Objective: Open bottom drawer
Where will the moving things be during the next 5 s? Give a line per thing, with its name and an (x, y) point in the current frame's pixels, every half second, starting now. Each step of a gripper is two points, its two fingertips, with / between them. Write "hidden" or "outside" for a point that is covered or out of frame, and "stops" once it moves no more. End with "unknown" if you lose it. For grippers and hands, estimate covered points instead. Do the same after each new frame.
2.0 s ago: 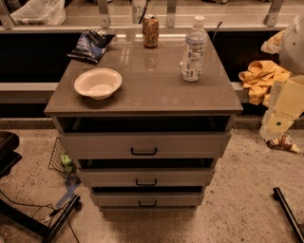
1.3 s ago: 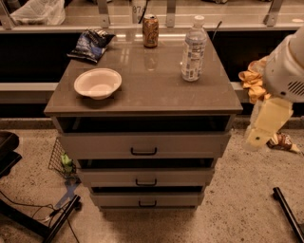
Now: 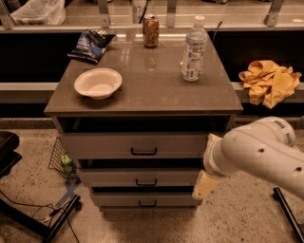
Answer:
robot gripper: (210, 135)/(195, 197) (207, 135)/(191, 196) (204, 134)/(188, 194) (204, 139)/(188, 197) (212, 154)/(198, 210) (214, 166)/(203, 220) (206, 169)/(199, 222) (201, 167)/(197, 219) (200, 175)/(196, 224) (199, 187)/(195, 234) (199, 200)/(194, 241)

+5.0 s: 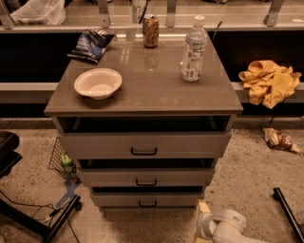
robot gripper: (199, 200)/(194, 241) (196, 199)/(192, 241) (188, 194)/(186, 239) (181, 189)/(181, 234) (179, 187)/(180, 230) (182, 187)/(182, 228) (191, 187)/(190, 224) (190, 187)/(188, 225) (187, 190)/(185, 221) (185, 192)/(184, 215) (185, 195)/(185, 212)

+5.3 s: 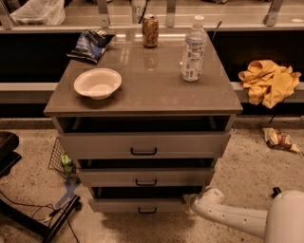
robot gripper: (184, 196)/(185, 210) (184, 196)/(185, 210) (184, 196)/(185, 210) (184, 196)/(185, 210) (184, 196)/(185, 210) (184, 196)/(185, 210) (184, 196)/(185, 210) (184, 198)/(185, 212) (184, 201)/(185, 214) (185, 203)/(185, 216) (186, 206)/(185, 218)

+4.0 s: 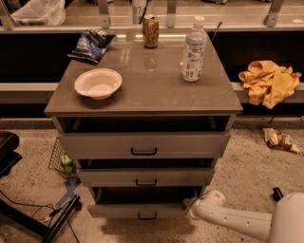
gray drawer with black handle: (147, 204) (147, 206) (147, 207) (147, 208) (147, 210) (147, 210) (147, 210) (147, 209) (147, 204) stops
robot gripper: (184, 201)/(185, 214) (185, 203)/(185, 216) (186, 206)/(185, 218) (187, 209)/(186, 221) (187, 214)/(186, 223) (186, 216)/(186, 224) (186, 215)/(186, 224) (186, 213)/(185, 231) (189, 203)/(189, 241) (189, 203)/(188, 240) (187, 212)/(187, 229)

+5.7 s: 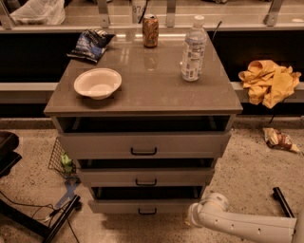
gray drawer with black handle: (147, 202) (147, 202) (147, 202) (147, 202) (147, 202) (147, 202) (147, 202) (147, 202) (147, 204) (147, 207) (147, 211)
robot gripper: (187, 215)/(186, 223) (188, 209)/(187, 226) (192, 193)/(190, 235) (191, 192)/(188, 235) (190, 191)/(186, 234) (188, 190)/(182, 233) (188, 189)/(181, 230) (188, 193)/(183, 224) (186, 200)/(183, 219) (186, 208)/(185, 218) (190, 217)/(188, 227)

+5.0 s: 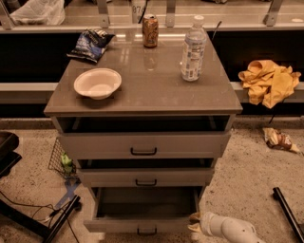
robot gripper: (190, 217)/(188, 227) (190, 228)/(188, 234) (188, 231)/(187, 236) (186, 225)/(185, 234) (183, 211)/(180, 231) (184, 200)/(178, 232) (191, 196)/(181, 241) (197, 204)/(185, 241) (195, 210)/(186, 234) (191, 215)/(187, 229) (191, 219)/(187, 230)

